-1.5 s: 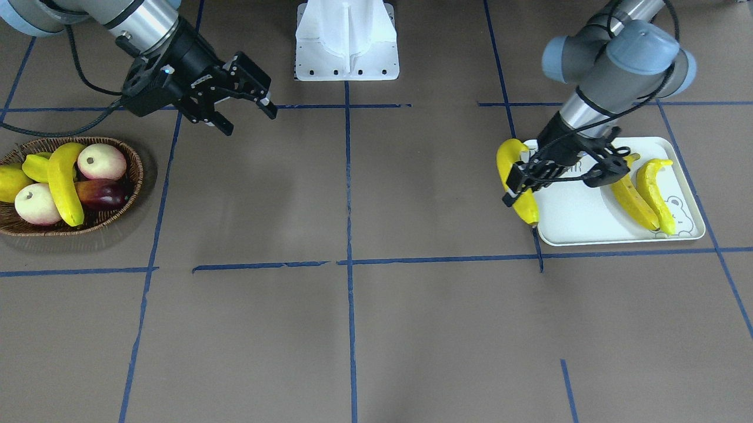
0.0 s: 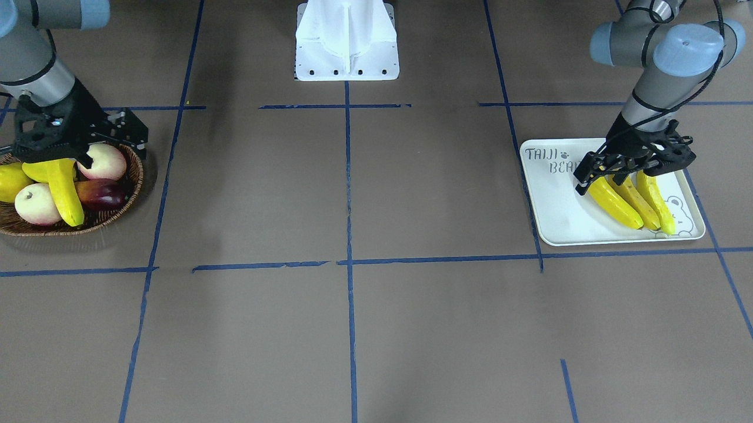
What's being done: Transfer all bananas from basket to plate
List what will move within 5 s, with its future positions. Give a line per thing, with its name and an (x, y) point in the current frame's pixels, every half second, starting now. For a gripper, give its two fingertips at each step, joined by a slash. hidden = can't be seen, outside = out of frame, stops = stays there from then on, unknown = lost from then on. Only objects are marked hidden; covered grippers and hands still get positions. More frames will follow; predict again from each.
yellow banana: (64, 183) (64, 183) (64, 183) (63, 184) (62, 184) (94, 184) (159, 182) (224, 181) (262, 176) (299, 171) (336, 165)
robot's left gripper: (614, 183)/(580, 192) (593, 174)/(557, 183) (589, 176)/(552, 185) (588, 176)/(551, 184) (588, 175)/(551, 184) (588, 175)/(551, 183) (575, 178)/(537, 187) (502, 179)/(466, 185) (444, 172)/(415, 176) (394, 169)/(361, 172) (367, 166)/(332, 168)
robot's right gripper: (144, 157)/(94, 165) (89, 148)/(39, 157) (80, 153)/(36, 162) (78, 166)/(36, 174) (77, 169)/(52, 174) (58, 164)/(43, 168) (82, 159)/(65, 166) (228, 159)/(212, 168) (317, 157)/(303, 167) (344, 144)/(331, 154) (347, 143)/(334, 153)

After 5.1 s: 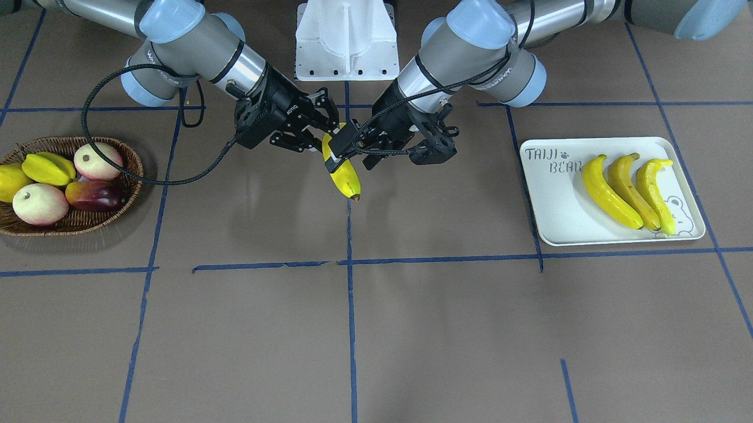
yellow banana: (341, 165) (342, 163) (348, 164) (365, 171) (382, 177) (447, 176) (525, 173) (560, 177) (563, 186) (572, 192) (572, 192)
robot's left gripper: (365, 167)/(330, 169) (359, 170)/(325, 172) (350, 174)/(329, 176) (346, 177)/(334, 177) (371, 190)/(359, 191) (486, 199)/(475, 203) (559, 190)/(548, 195) (573, 188)/(563, 193) (590, 183)/(565, 194) (606, 178)/(570, 191) (683, 167)/(641, 171)
robot's right gripper: (347, 143)/(334, 153) (347, 142)/(334, 152) (348, 141)/(334, 151) (352, 133)/(329, 151) (346, 116)/(313, 144) (296, 118)/(262, 143) (241, 153)/(202, 170) (165, 189)/(114, 201) (49, 200)/outside outside outside

